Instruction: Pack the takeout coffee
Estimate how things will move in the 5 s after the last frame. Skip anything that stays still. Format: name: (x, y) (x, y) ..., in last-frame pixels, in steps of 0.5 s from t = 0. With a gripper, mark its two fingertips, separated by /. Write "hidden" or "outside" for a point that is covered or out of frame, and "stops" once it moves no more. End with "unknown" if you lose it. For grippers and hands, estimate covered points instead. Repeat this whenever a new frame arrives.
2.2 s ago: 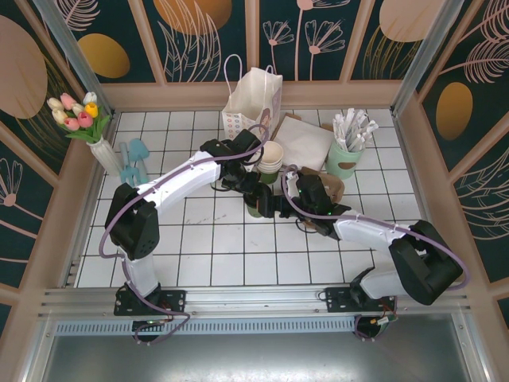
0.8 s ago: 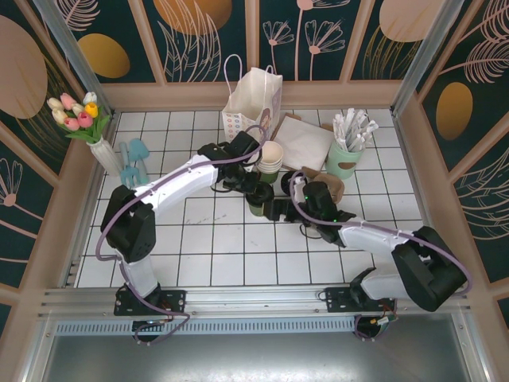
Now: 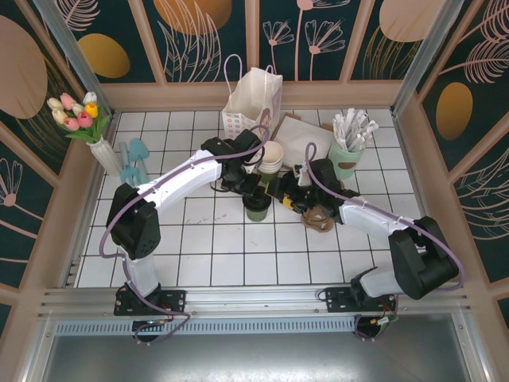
robot's left gripper: (248, 193)/(248, 193) (247, 194)/(253, 195) (233, 184)/(253, 184) (226, 203)/(237, 198) (238, 203)/(244, 198) (243, 202)/(243, 202) (241, 198)/(243, 197) (226, 191)/(239, 185) (206, 199)/(229, 188) (212, 198)/(234, 186) (215, 200)/(237, 188)
robot's right gripper: (266, 191)/(280, 201) (262, 197)/(274, 204) (262, 197)/(273, 202) (261, 197)/(271, 201) (261, 197)/(271, 200) (261, 197)/(270, 201) (260, 195)/(273, 199) (257, 193)/(278, 197) (249, 192)/(273, 187) (243, 195)/(267, 186) (244, 194)/(268, 187)

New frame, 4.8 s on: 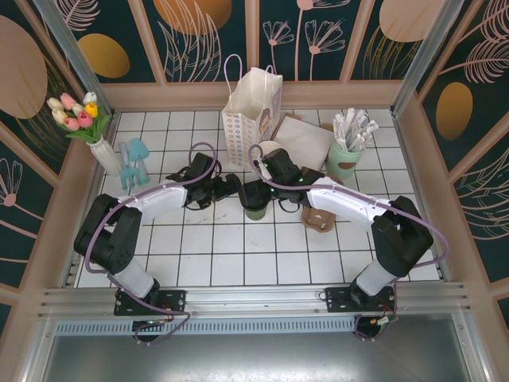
green coffee cup with black lid: (255, 202) (261, 201) (267, 199) (279, 192) (302, 175) (301, 164) stops
stack of paper napkins: (303, 142) (303, 142) (303, 142) (303, 140) (301, 133) (303, 130) stops
robot's left gripper: (215, 199)/(237, 188) (215, 201)/(237, 189) (218, 203)/(240, 192) (217, 203)/(240, 191) (217, 200)/(239, 189) (217, 200)/(239, 189) (217, 195)/(240, 184) (216, 180)/(240, 169) (227, 120)/(240, 97) (239, 130)/(248, 106) (241, 118)/(242, 115)
robot's right gripper: (243, 195)/(268, 187) (246, 198)/(271, 191) (247, 199)/(265, 195) (279, 183)/(298, 184) (296, 165)/(314, 170) (294, 153)/(312, 158) (292, 149)/(313, 156) (293, 147)/(317, 154) (310, 143)/(337, 149) (324, 152)/(351, 160) (329, 157)/(357, 165)

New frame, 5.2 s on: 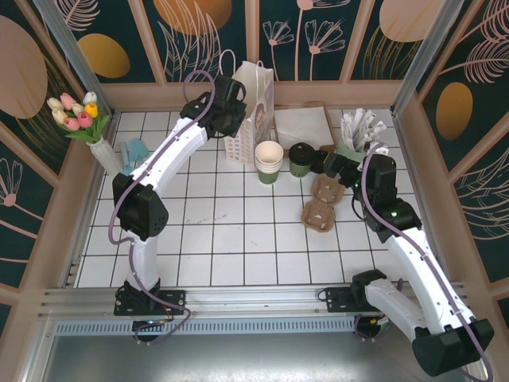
white printed paper bag: (248, 113) (235, 130) (222, 146) (209, 163) (218, 174) (224, 180) stops
brown pulp cup carrier: (322, 202) (322, 202) (322, 202) (322, 202) (322, 202) (322, 202) (321, 203) (315, 209) (305, 215) (302, 215) (302, 211)
robot's left gripper: (238, 117)/(238, 116) (224, 122)/(224, 121) (207, 131)/(208, 131) (187, 174)/(187, 173) (193, 188)/(193, 188) (196, 191)/(203, 188) (190, 186)/(214, 177) (188, 185)/(214, 177) (190, 182)/(216, 176) (187, 181)/(213, 175) (185, 181)/(210, 176)
robot's right gripper: (333, 157)/(361, 166) (339, 166)/(366, 177) (340, 165)/(366, 178) (327, 173)/(353, 183) (297, 211)/(321, 216) (277, 206)/(298, 214) (309, 188)/(332, 195) (304, 195)/(325, 201) (290, 205)/(311, 215) (294, 223)/(313, 226) (300, 213)/(309, 214)

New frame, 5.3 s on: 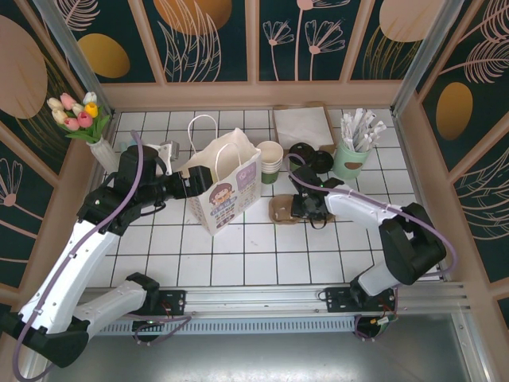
white printed paper bag: (222, 180) (222, 180) (222, 180) (222, 180) (222, 180) (222, 180) (222, 180) (222, 180) (222, 181) (228, 183) (242, 187)
brown pulp cup carrier: (302, 208) (305, 208) (308, 195) (318, 159) (308, 118) (269, 103) (243, 110) (244, 135) (244, 144) (244, 157) (252, 170)
robot's left gripper: (184, 181)/(210, 176) (183, 181)/(209, 176) (173, 171)/(200, 166) (167, 144)/(199, 143) (188, 124)/(212, 130) (196, 125)/(203, 127) (200, 128)/(201, 128) (197, 128)/(197, 128) (200, 126)/(201, 126) (208, 126)/(208, 125) (224, 137)/(224, 137)
robot's right gripper: (298, 212)/(310, 213) (300, 213)/(309, 214) (306, 198)/(311, 198) (312, 164)/(317, 165) (313, 114)/(318, 115) (252, 101)/(256, 100) (227, 111)/(230, 111) (235, 140)/(238, 141) (233, 150)/(236, 151) (242, 163)/(246, 164) (252, 179)/(257, 179)

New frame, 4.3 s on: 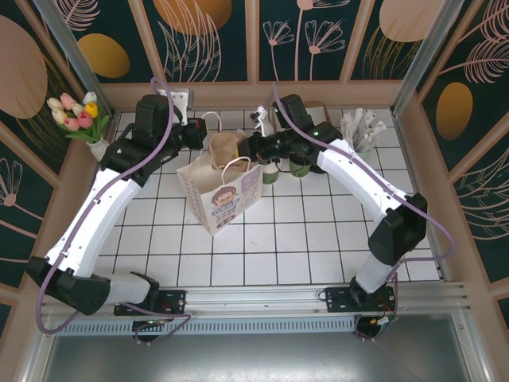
white printed paper bag: (222, 181) (235, 185) (250, 190) (258, 191) (258, 191) (259, 189) (258, 191) (258, 191) (258, 191) (257, 192) (254, 193)
brown pulp cup carrier: (242, 150) (247, 165) (257, 175) (264, 184) (258, 186) (258, 193) (256, 193) stops
robot's left gripper: (203, 125)/(203, 125) (215, 132)/(215, 132) (230, 141)/(230, 141) (233, 133)/(234, 133) (238, 128)/(238, 128) (240, 122)/(240, 122) (223, 125)/(235, 127) (224, 155)/(239, 174) (254, 176)/(261, 204) (273, 191)/(273, 191) (274, 215)/(274, 215)
robot's right gripper: (236, 158)/(239, 158) (247, 173)/(252, 174) (261, 184)/(267, 185) (271, 191)/(276, 191) (266, 192)/(271, 191) (265, 199)/(271, 197) (264, 200)/(269, 198) stops

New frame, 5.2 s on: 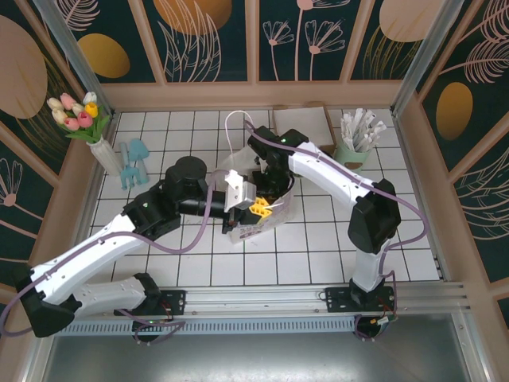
white printed paper bag: (253, 193) (252, 190) (252, 188) (251, 186) (254, 185) (257, 182) (260, 181) (259, 180) (258, 180) (258, 182) (258, 185)
robot's left gripper: (271, 212)/(271, 213) (235, 173)/(251, 208) (174, 154)/(205, 157) (204, 180)/(229, 173) (219, 181)/(232, 178) (222, 178)/(223, 178) (226, 177)/(227, 177) (226, 178)/(226, 177) (223, 176)/(223, 176) stops
robot's right gripper: (262, 199)/(266, 199) (262, 199)/(265, 199) (260, 198)/(264, 198) (260, 196)/(264, 195) (261, 197)/(265, 196) (263, 198)/(267, 197) (261, 201)/(267, 200) (256, 206)/(269, 203) (243, 200)/(264, 191) (245, 206)/(255, 196) (256, 208)/(256, 207)

